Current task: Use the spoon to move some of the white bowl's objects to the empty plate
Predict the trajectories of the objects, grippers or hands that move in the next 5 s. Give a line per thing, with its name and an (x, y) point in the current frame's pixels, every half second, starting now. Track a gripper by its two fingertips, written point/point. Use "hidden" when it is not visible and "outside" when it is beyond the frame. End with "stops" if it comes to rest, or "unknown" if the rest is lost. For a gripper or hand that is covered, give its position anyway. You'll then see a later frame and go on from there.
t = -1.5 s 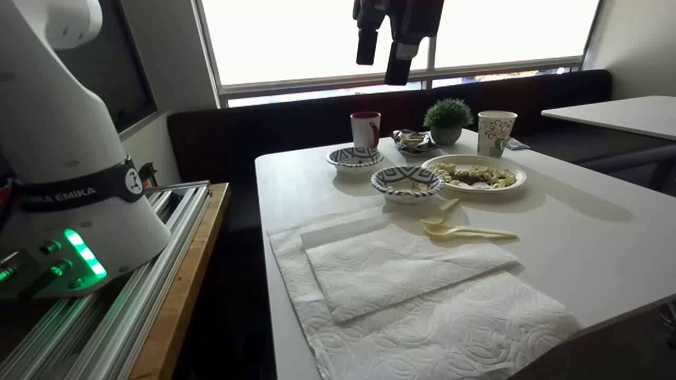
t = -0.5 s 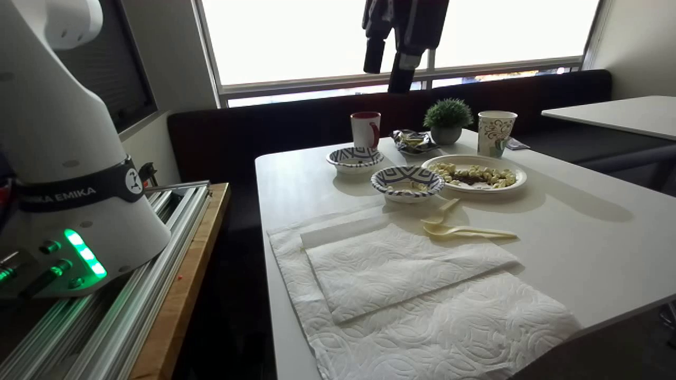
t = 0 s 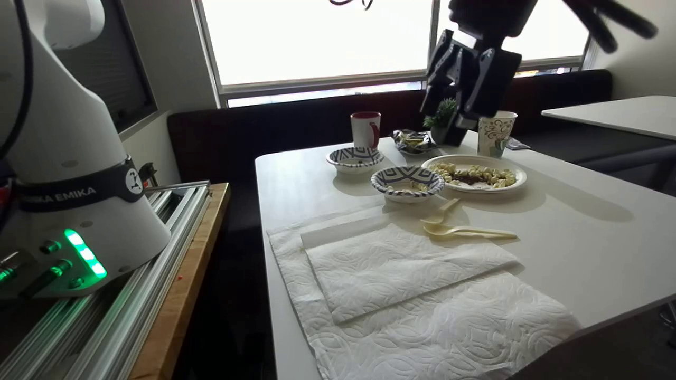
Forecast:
cream plastic spoon: (467, 232) (467, 232) (467, 232) (467, 232) (467, 232) (467, 232) (466, 222) (487, 202) (522, 175) (519, 164) (515, 164)
gripper: (450, 144)/(428, 117) (485, 201)/(461, 170) (482, 225)/(469, 197) (472, 229)/(467, 214) (473, 234)/(468, 221) (473, 235)/(470, 227) (472, 234)/(470, 230) (500, 187)/(500, 184) (544, 170)/(544, 167) (521, 165)/(523, 162) (523, 167)/(524, 163)

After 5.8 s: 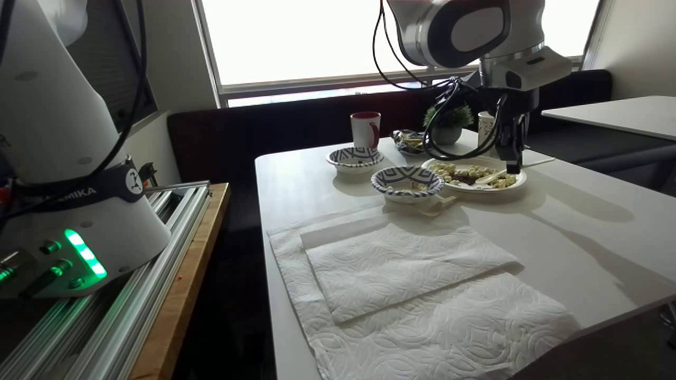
cream plastic spoon: (509, 169) (504, 168) (499, 167) (495, 166) (493, 165) (490, 165) (486, 164) (484, 164) (482, 164) (476, 163) (475, 163)
white paper plate with food: (474, 175) (471, 174) (468, 173) (466, 172) (465, 171) (464, 170) (461, 169) stops
gripper: (513, 172)/(515, 168) (510, 174)/(512, 170) (506, 172)/(507, 169) (500, 169)/(501, 166) (500, 169)/(501, 165) (496, 168)/(497, 165) (490, 168)/(491, 165) (489, 167)/(490, 164) (485, 166)/(486, 163) stops

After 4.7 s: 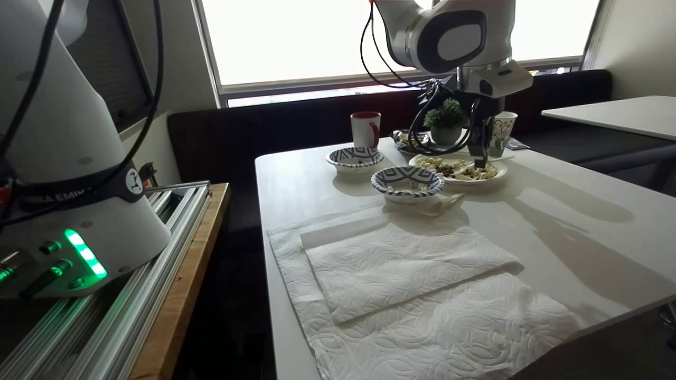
cream plastic spoon: (475, 163) (474, 163) (467, 162) (460, 160) (459, 143) (435, 134) (410, 135) (402, 140) (393, 147) (394, 139) (392, 135)
gripper: (480, 166)/(481, 163) (480, 166)/(481, 163) (468, 166)/(469, 163) (463, 164)/(464, 161) (464, 148)/(465, 145) (437, 134)/(438, 131) (410, 138)/(412, 136) (404, 143)/(406, 141) (396, 150)/(397, 148) (396, 141)/(398, 139) (393, 136)/(395, 135)

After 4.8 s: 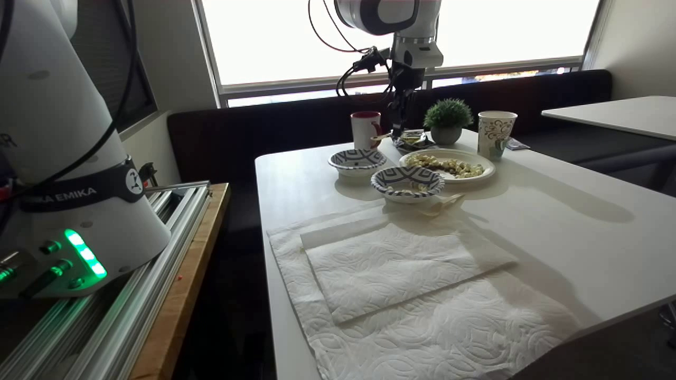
cream plastic spoon: (394, 134) (389, 135) (383, 136) (381, 135) (392, 124) (402, 113) (408, 100) (409, 92) (410, 101) (421, 116) (439, 148)
gripper: (397, 135)/(399, 133) (384, 143)/(386, 142) (382, 143)/(385, 142) (382, 133)/(385, 133) (377, 125)/(381, 125) (396, 115)/(399, 114) (407, 104)/(409, 102) (410, 93)/(412, 90) (406, 100)/(408, 98) (431, 112)/(434, 110) (441, 151)/(443, 148)

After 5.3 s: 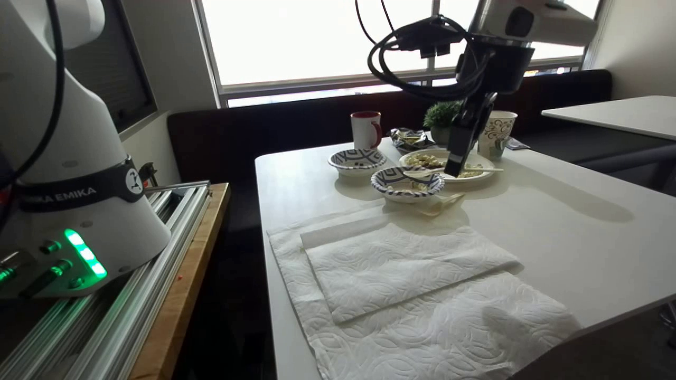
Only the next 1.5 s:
cream plastic spoon: (449, 171) (461, 211) (466, 228) (468, 241)
gripper: (452, 175)/(454, 172) (465, 216)/(467, 212) (473, 234)/(477, 227) (443, 154)/(443, 146)

